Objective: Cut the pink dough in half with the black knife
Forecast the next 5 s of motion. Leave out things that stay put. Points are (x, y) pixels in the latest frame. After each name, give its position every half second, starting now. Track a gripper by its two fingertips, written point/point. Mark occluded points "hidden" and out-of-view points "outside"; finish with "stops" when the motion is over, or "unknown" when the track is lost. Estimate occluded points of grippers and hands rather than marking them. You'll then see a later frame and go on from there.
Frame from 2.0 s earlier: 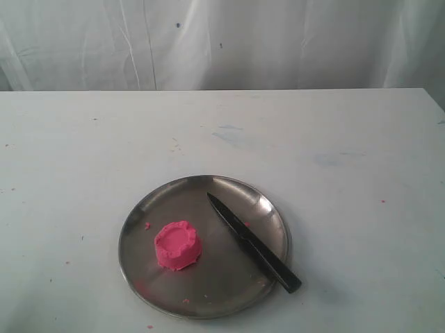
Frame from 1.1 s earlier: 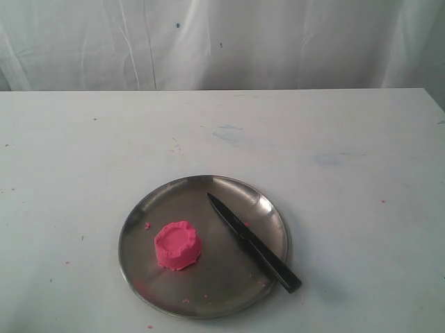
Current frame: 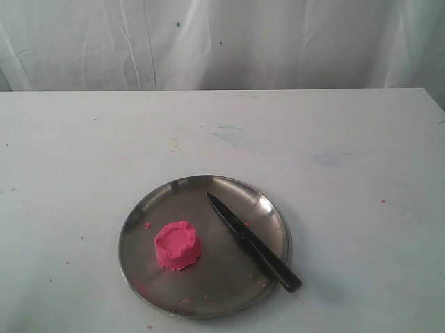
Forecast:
black knife: (253, 242) (253, 242) (253, 242) (253, 242) (253, 242) (252, 243) (251, 243) (261, 257) stops
robot's right gripper: outside outside outside (322, 170)/(322, 170) (255, 244)/(269, 228) (248, 251)/(263, 237) (254, 256)/(264, 247) (264, 273)/(274, 264) (261, 272)/(276, 258) (262, 177)/(279, 163) (282, 172)/(301, 159)

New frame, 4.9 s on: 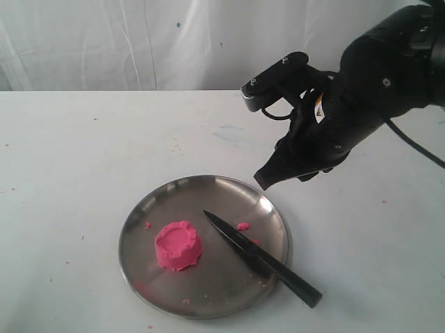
black knife: (261, 258) (261, 258) (261, 258) (261, 258) (261, 258) (261, 258) (261, 258) (260, 259) (258, 243) (280, 140) (282, 118)
robot's right gripper: (284, 173)/(303, 161) (289, 168)/(308, 155) (341, 226)/(358, 222) (301, 228)/(330, 222) (299, 258)/(327, 257) (279, 271)/(301, 273) (272, 290)/(292, 291) (270, 302)/(278, 302) (272, 283)/(279, 283) (267, 220)/(275, 214) (293, 176)/(304, 173)

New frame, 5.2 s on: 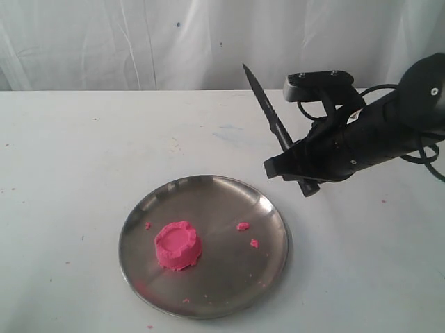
black knife: (277, 130) (276, 130) (276, 129) (275, 130) (277, 149) (278, 164) (278, 164) (278, 164) (269, 168) (232, 204) (218, 223)
pink dough: (178, 245) (178, 245) (178, 245) (178, 245) (178, 245) (178, 245) (178, 245) (184, 232) (186, 228) stops
robot's left gripper: outside outside outside outside/(1, 126) (134, 255)/(135, 258) (148, 285)/(149, 289) (156, 286)/(157, 289) (177, 258)/(178, 261) (186, 212)/(187, 215) (137, 134)/(139, 136) (138, 164)/(140, 164)
robot's right gripper: (283, 176)/(294, 174) (281, 177)/(292, 174) (281, 176)/(292, 174) (281, 177)/(292, 175) (291, 206)/(301, 202) (291, 210)/(302, 206) (292, 210)/(302, 206) (292, 210)/(302, 206) (292, 208)/(302, 203) (251, 251)/(259, 242) (244, 259)/(251, 250)

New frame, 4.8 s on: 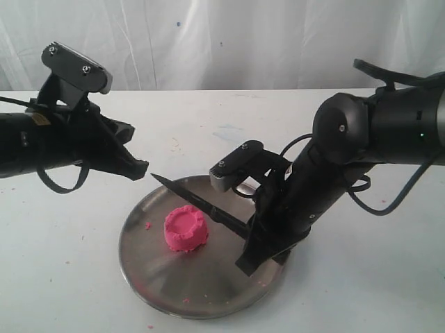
black knife: (219, 216) (217, 232) (219, 231) (221, 227) (222, 228) (220, 230) (217, 233) (217, 231) (216, 234) (215, 237) (214, 238)
robot's left gripper: (132, 134)/(135, 135) (141, 184)/(143, 184) (148, 191)/(150, 192) (160, 189)/(162, 190) (162, 204)/(164, 206) (164, 202)/(166, 203) (165, 201)/(167, 203) (164, 201)/(166, 203) (164, 212)/(166, 213) (165, 214)/(167, 216) (165, 216)/(167, 217)
robot's right gripper: (248, 257)/(255, 247) (246, 268)/(253, 258) (243, 275)/(249, 265) (250, 265)/(256, 254) (250, 261)/(256, 251) (251, 265)/(256, 254) (248, 272)/(253, 261) (245, 262)/(252, 252) (246, 263)/(252, 252) (246, 269)/(252, 259) (246, 270)/(252, 260)

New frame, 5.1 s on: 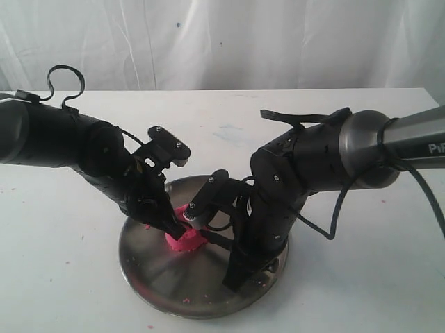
black knife: (214, 238) (212, 239) (211, 239) (210, 238) (210, 238) (209, 237) (207, 236) (206, 234) (205, 226) (209, 225) (210, 229)
robot's left gripper: (164, 216)/(166, 218) (164, 220)/(165, 222) (163, 217)/(165, 218) (167, 202)/(168, 203) (167, 211)/(169, 212) (167, 210)/(169, 211) (167, 210)/(169, 211) (167, 207)/(168, 208) (158, 167)/(160, 169) (147, 175)/(149, 176) (156, 179)/(158, 181)
robot's right gripper: (245, 270)/(251, 259) (243, 270)/(249, 260) (239, 271)/(246, 262) (239, 271)/(245, 262) (239, 272)/(245, 262) (234, 272)/(241, 262) (235, 273)/(242, 264) (233, 272)/(240, 263) (231, 266)/(238, 257) (236, 259)/(244, 250) (234, 257)/(241, 247)

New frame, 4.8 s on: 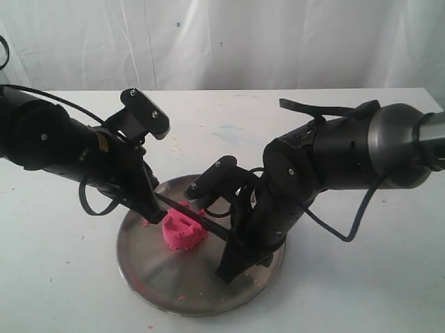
black knife: (211, 226) (210, 232) (209, 238) (208, 242) (208, 245) (199, 251) (197, 253) (210, 242) (219, 235) (223, 232) (221, 219)
pink dough: (185, 225) (185, 225) (185, 225) (185, 225) (183, 226) (178, 231) (177, 232) (178, 232) (180, 231) stops
robot's left gripper: (153, 184)/(155, 186) (158, 175)/(160, 177) (159, 175)/(161, 177) (160, 190)/(162, 192) (160, 180)/(162, 181) (119, 122)/(121, 123) (103, 108)/(106, 109) stops
robot's right gripper: (237, 261)/(244, 251) (235, 264)/(242, 255) (236, 270)/(243, 261) (239, 278)/(246, 269) (237, 279)/(244, 270) (228, 291)/(234, 281) (227, 290)/(234, 280) (243, 274)/(250, 265) (246, 271)/(254, 262) (249, 267)/(257, 258) (250, 264)/(257, 256)

